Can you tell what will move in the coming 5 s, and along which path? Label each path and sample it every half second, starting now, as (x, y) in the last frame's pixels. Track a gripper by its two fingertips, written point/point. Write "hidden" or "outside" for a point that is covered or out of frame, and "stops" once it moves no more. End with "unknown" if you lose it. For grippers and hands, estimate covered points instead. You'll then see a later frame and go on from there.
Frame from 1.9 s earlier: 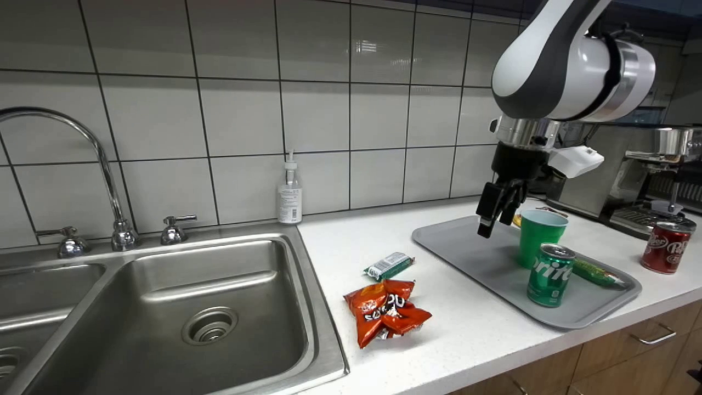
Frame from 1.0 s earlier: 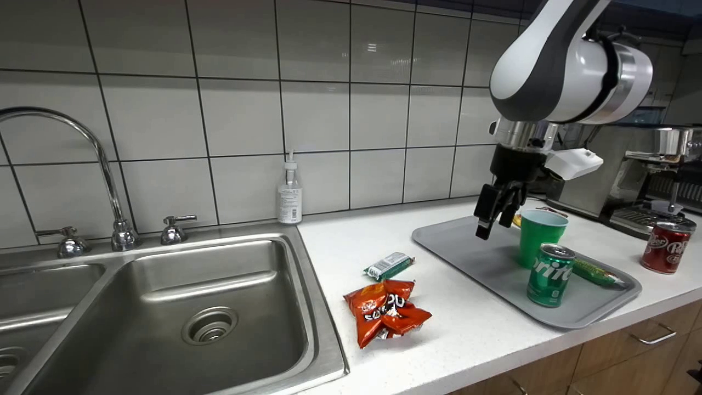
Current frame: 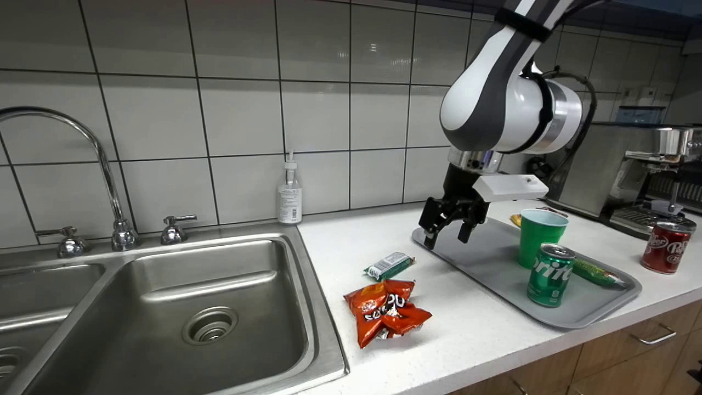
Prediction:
green and white snack bar: (389, 267) (389, 267) (389, 267) (389, 267) (389, 267) (389, 267) (389, 267) (389, 267) (393, 265) (399, 253) (406, 241)
gripper: (460, 240)/(431, 248) (448, 244)/(414, 249) (447, 245)/(413, 249) (439, 251)/(401, 253) (433, 256)/(394, 256) (423, 258)/(384, 256) (416, 261)/(378, 258) (412, 264)/(380, 262) (403, 265)/(387, 264) (407, 260)/(392, 259) (414, 242)/(399, 240)

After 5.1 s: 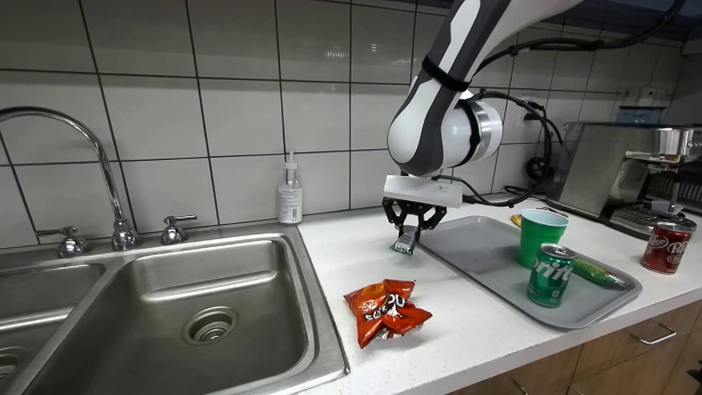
green and white snack bar: (407, 239) (430, 228) (467, 228) (481, 233) (485, 241) (484, 248) (483, 250) stops
gripper: (416, 239)/(401, 237) (440, 228)/(425, 226) (478, 228)/(462, 226) (491, 233)/(475, 230) (496, 243)/(480, 241) (494, 248)/(478, 246) (496, 246)/(463, 242) (482, 233)/(443, 229) (475, 234)/(434, 233) (474, 239)/(431, 241) (486, 236)/(442, 239)

